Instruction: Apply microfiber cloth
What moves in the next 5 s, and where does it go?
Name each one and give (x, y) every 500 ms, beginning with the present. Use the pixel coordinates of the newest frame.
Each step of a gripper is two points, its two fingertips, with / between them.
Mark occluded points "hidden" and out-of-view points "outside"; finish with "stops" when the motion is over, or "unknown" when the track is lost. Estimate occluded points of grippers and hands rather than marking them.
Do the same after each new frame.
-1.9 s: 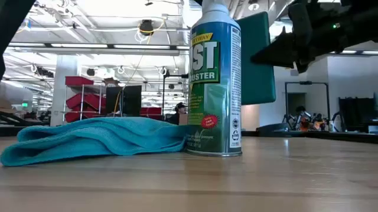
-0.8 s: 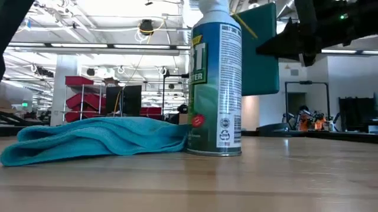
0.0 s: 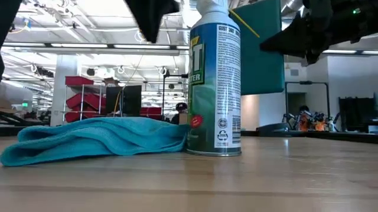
compressed air duster can: (214, 75) (214, 75) (214, 75) (223, 76) stops
turquoise microfiber cloth: (99, 140) (99, 140) (99, 140) (125, 141) (145, 118) (154, 61) (164, 4) (172, 1) (174, 1) (177, 5) (180, 9)
dark teal tablet: (250, 49) (252, 47) (250, 48) (251, 48) (247, 43) (237, 31) (227, 19) (216, 0) hidden hidden (204, 0)
left gripper: (154, 42)/(146, 37) (135, 62)/(131, 58) (116, 114)/(122, 114) (135, 130)/(140, 129) (146, 140)/(150, 138) outside outside outside outside outside (192, 1)/(194, 0)
right gripper: (260, 46)/(262, 48) (260, 44)/(262, 47) (259, 45)/(260, 47) (259, 44)/(261, 47) (257, 39)/(259, 42) (251, 27)/(252, 29) (244, 15)/(246, 17) outside outside outside outside

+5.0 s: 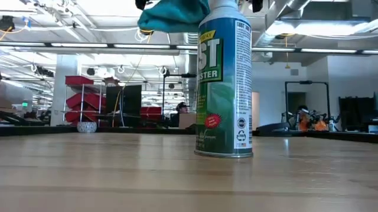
turquoise microfiber cloth: (180, 9) hidden (178, 0) (180, 7) (181, 14) (181, 19) (174, 0) hidden hidden hidden (103, 74)
dark teal tablet: (204, 0) (204, 0) (204, 5) (204, 4) (204, 3) (204, 2) (203, 0) (204, 1) (218, 11) (232, 21) (246, 32)
left gripper: (192, 1)/(194, 0) outside outside outside outside (194, 12)/(195, 10) outside outside outside outside (108, 63)/(109, 65)
right gripper: outside outside (217, 1)/(219, 3) outside outside outside outside outside outside outside (252, 24)/(253, 26)

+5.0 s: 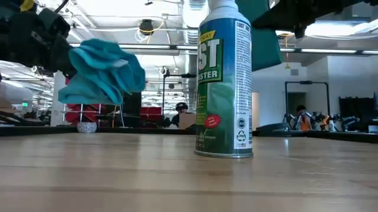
turquoise microfiber cloth: (103, 74) (95, 98) (87, 123) (84, 133) stops
dark teal tablet: (246, 32) (266, 60) (286, 87) (281, 100) (266, 99) (253, 98) (250, 99) (243, 111) (252, 129) (258, 141) (258, 141)
left gripper: (108, 63)/(109, 65) (104, 60)/(107, 65) (100, 57)/(106, 65) (98, 56)/(105, 65) (98, 56)/(105, 65) (98, 56)/(105, 65) (98, 56)/(105, 65) (98, 56)/(105, 65) (98, 56)/(105, 65) (96, 57)/(104, 64) (94, 51)/(98, 56)
right gripper: (252, 24)/(253, 26) (267, 53)/(269, 55) (283, 81)/(285, 83) (282, 100)/(284, 101) (268, 104)/(271, 104) (253, 105)/(256, 106) (250, 107)/(253, 107) (242, 104)/(245, 105) (248, 104)/(251, 107) (258, 84)/(260, 86) (277, 58)/(279, 60)

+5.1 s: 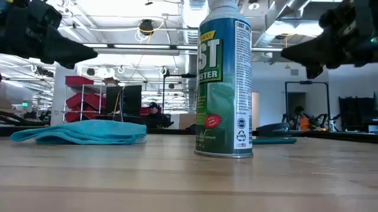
left gripper: (93, 49)/(97, 55) (93, 50)/(97, 55) (93, 51)/(97, 55) (90, 35)/(97, 42) (86, 33)/(94, 40) (76, 28)/(87, 37) (63, 18)/(78, 26) (51, 9)/(65, 17) (45, 4)/(56, 11) (47, 6)/(59, 13) (52, 9)/(68, 19)
right gripper: (281, 52)/(282, 55) (283, 44)/(284, 47) (298, 57)/(298, 60) (301, 54)/(301, 56) (298, 61)/(298, 64) (301, 66)/(303, 68) (318, 34)/(320, 36) (327, 28)/(329, 31) (307, 46)/(308, 49) (295, 56)/(294, 59) (294, 56)/(294, 59)

